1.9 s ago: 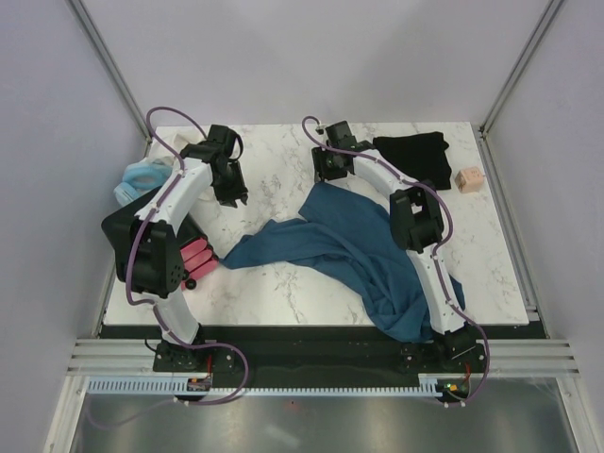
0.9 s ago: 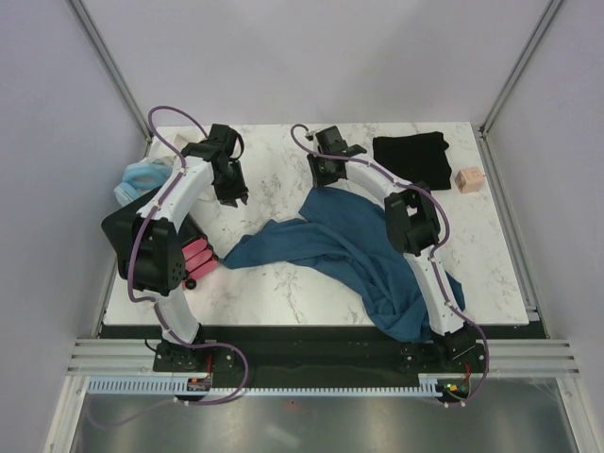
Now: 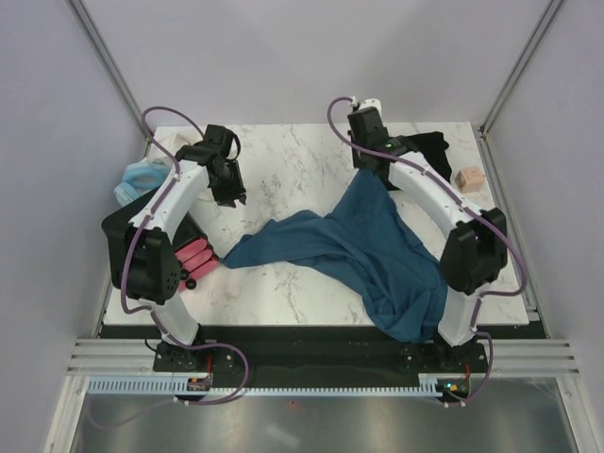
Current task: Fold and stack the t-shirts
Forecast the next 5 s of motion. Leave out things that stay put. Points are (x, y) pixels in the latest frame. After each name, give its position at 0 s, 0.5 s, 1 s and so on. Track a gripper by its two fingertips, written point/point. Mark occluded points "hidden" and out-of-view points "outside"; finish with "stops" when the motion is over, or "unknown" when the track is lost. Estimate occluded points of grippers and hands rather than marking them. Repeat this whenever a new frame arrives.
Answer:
blue t-shirt: (363, 254) (373, 247) (379, 244) (381, 246) (378, 248) (379, 245) (379, 241) stops
robot's left gripper: (236, 205)/(244, 202) (237, 219)/(246, 216) (239, 223)/(248, 221) (239, 227)/(251, 223) (227, 250)/(241, 245) (226, 254)/(240, 250) (224, 248)/(238, 245) (227, 221)/(240, 218) (227, 224)/(240, 223) (230, 229)/(241, 228) (233, 229)/(239, 228)
robot's right gripper: (364, 158)/(364, 158) (393, 144)/(393, 144) (416, 132)/(416, 132) (426, 147)/(426, 147) (402, 145)/(402, 145) (424, 135)/(424, 135) (440, 130)/(440, 130) (437, 132)/(437, 132) (440, 135)/(440, 135) stops

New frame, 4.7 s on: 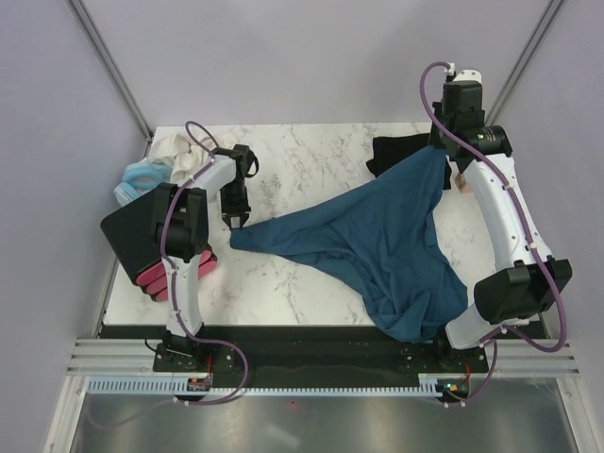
blue t-shirt: (378, 242) (374, 237) (370, 233) (367, 230) (365, 229) (342, 229) (333, 233) (346, 238) (334, 237) (331, 229) (331, 231)
robot's left gripper: (232, 229)/(239, 228) (235, 229)/(237, 229) (237, 210)/(237, 210) (221, 164)/(221, 164) (195, 184)/(195, 184) (168, 166)/(168, 166) (141, 179)/(141, 179) (155, 169)/(155, 169) (221, 150)/(221, 150) (232, 141)/(232, 141) (235, 148)/(235, 148)
robot's right gripper: (442, 135)/(442, 135) (444, 134)/(444, 134) (446, 134)/(446, 134) (452, 132)/(452, 132) (480, 124)/(480, 124) (471, 86)/(471, 86) (493, 104)/(493, 104) (526, 101)/(526, 101) (435, 124)/(435, 124) (422, 108)/(422, 108) (416, 118)/(416, 118)

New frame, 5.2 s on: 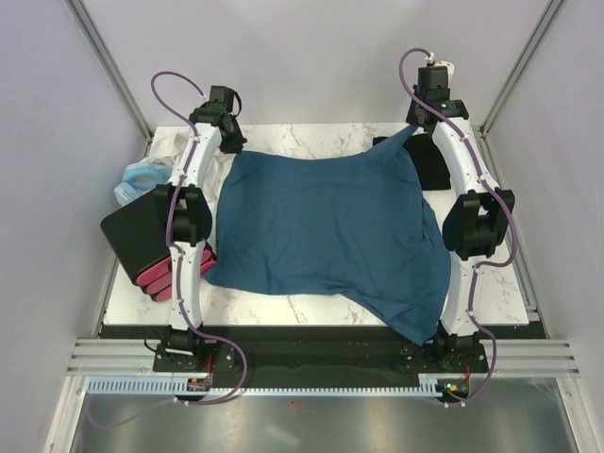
blue t-shirt: (331, 231) (331, 230) (339, 213) (338, 219) (338, 231) (339, 233) (339, 234) (339, 235) (339, 235) (338, 233) (338, 229)
robot's left gripper: (239, 151)/(239, 151) (232, 151)/(232, 151) (212, 136)/(212, 136) (208, 133)/(208, 133) (229, 142)/(229, 142) (230, 147)/(230, 147) (231, 147)/(231, 147) (234, 160)/(234, 160) (235, 158)/(235, 158) stops
robot's right gripper: (418, 118)/(418, 118) (424, 119)/(424, 119) (467, 83)/(467, 83) (468, 89)/(468, 89) (416, 128)/(416, 128) (417, 124)/(417, 124) (416, 129)/(416, 129) (410, 134)/(410, 134) (412, 133)/(412, 133) (416, 133)/(416, 133) (441, 136)/(441, 136)

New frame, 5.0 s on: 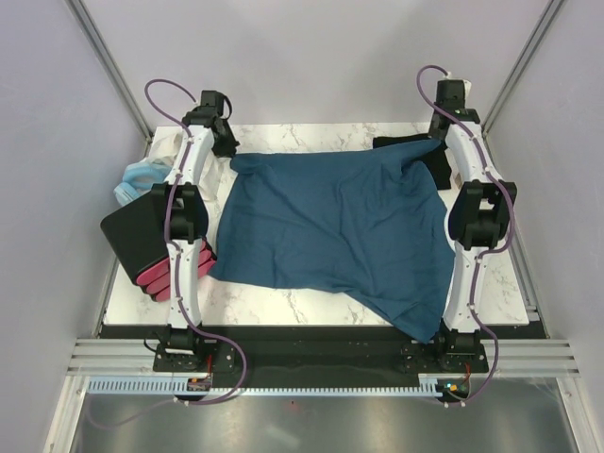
black and pink drawer box: (159, 244) (159, 244) (159, 244) (159, 244) (159, 244) (159, 244) (158, 244) (154, 245) (146, 250) stops
robot's left gripper: (233, 155)/(233, 155) (234, 155)/(234, 155) (233, 154)/(233, 154) (233, 154)/(233, 154) (226, 145)/(232, 142) (269, 230)/(274, 229) (228, 240)/(234, 238) (212, 240)/(217, 238) (197, 250)/(202, 248) (238, 244)/(243, 243) (241, 262)/(243, 262)
robot's right gripper: (441, 136)/(441, 136) (431, 136)/(431, 136) (415, 116)/(415, 116) (397, 117)/(402, 118) (409, 101)/(419, 104) (372, 186)/(381, 187) (362, 211)/(371, 211) (362, 211)/(372, 210) (363, 212)/(376, 211) (352, 194)/(363, 193) (334, 192)/(344, 190)

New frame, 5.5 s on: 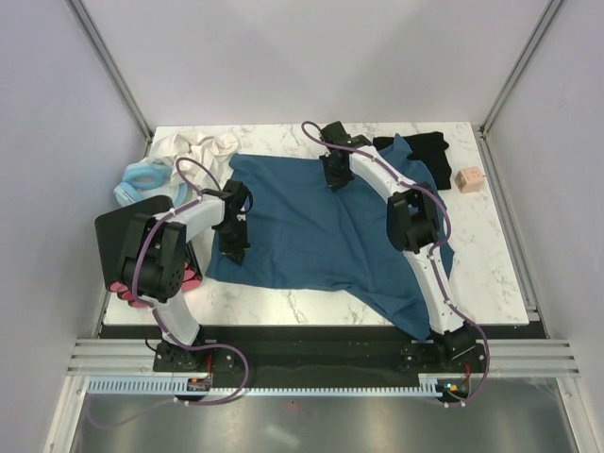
robot's left gripper: (241, 263)/(241, 263) (235, 270)/(235, 270) (227, 270)/(228, 270) (227, 264)/(230, 263) (232, 254)/(234, 253) (233, 257)/(235, 257) (234, 260)/(237, 260) (233, 266)/(236, 265) (231, 271)/(235, 270) (225, 260)/(230, 259) (251, 229)/(257, 228)
robot's right gripper: (333, 190)/(333, 190) (331, 189)/(331, 189) (329, 198)/(337, 196) (338, 187)/(349, 184) (407, 158)/(407, 158) (397, 169)/(403, 169) (415, 165)/(422, 165) (407, 139)/(417, 140) (415, 95)/(429, 98) (419, 161)/(433, 163) (412, 198)/(428, 202)

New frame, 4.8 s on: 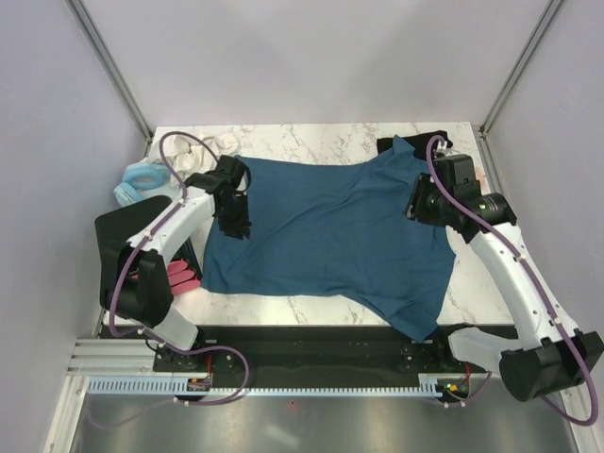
robot's left gripper: (243, 236)/(248, 235) (249, 173)/(255, 171) (253, 182)/(259, 180) (257, 193)/(262, 191) stops
robot's right gripper: (404, 211)/(418, 214) (420, 143)/(439, 147) (402, 133)/(418, 136) (406, 145)/(421, 148) (400, 140)/(414, 144) (397, 136)/(410, 140) (394, 127)/(407, 131) (395, 133)/(408, 137) (393, 138)/(404, 141) (398, 142)/(399, 142) (396, 146)/(396, 146)

